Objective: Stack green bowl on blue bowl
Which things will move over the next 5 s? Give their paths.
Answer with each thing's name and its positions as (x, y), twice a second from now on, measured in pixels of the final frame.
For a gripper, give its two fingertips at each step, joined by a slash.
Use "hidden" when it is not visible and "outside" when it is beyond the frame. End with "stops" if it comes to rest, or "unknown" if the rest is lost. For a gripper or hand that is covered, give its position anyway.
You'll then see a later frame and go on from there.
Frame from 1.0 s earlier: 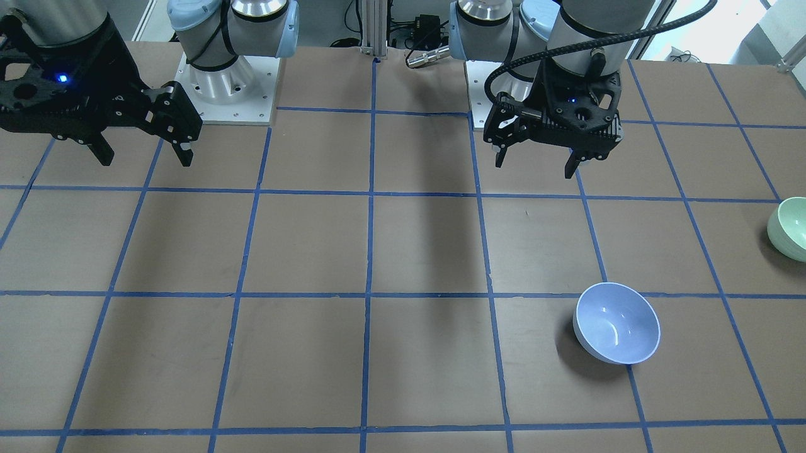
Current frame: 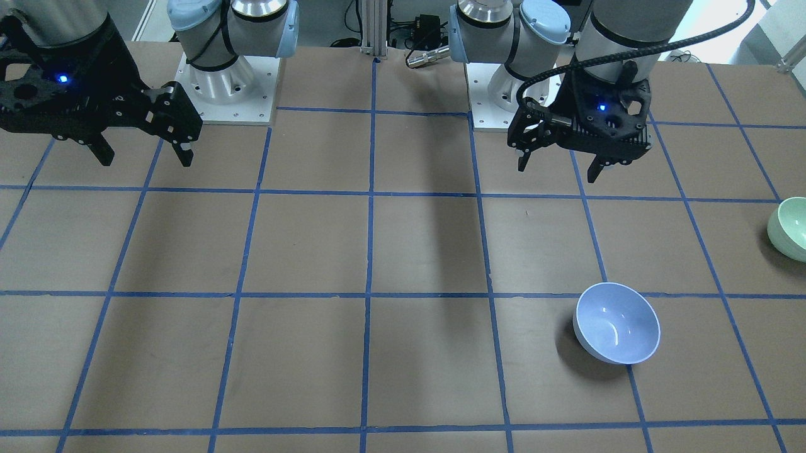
robot's left gripper: (587, 179)/(524, 168) (692, 170)/(628, 150) (794, 183)/(741, 147) outside outside outside/(800, 184) (802, 228)/(786, 196) (792, 233)/(777, 201) (786, 229)/(778, 212) (793, 221)/(791, 216) outside

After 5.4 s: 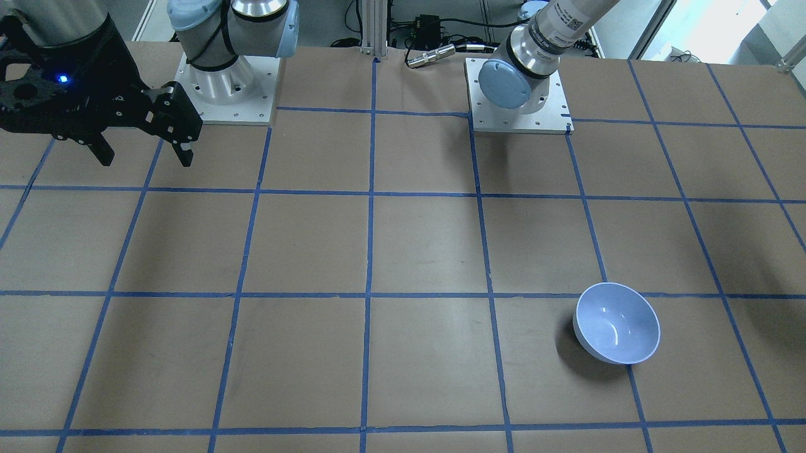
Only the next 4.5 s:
green bowl: hidden hidden (689, 338) (658, 330) (638, 325) (627, 323) stops
robot's left gripper: outside (787, 275)/(785, 272) (669, 303)/(668, 299) (626, 299)/(625, 296) (621, 297)/(620, 293) (635, 303)/(623, 270) (660, 243)/(626, 198) (619, 185)/(561, 157) (556, 158)/(495, 150) (562, 153)/(501, 151)

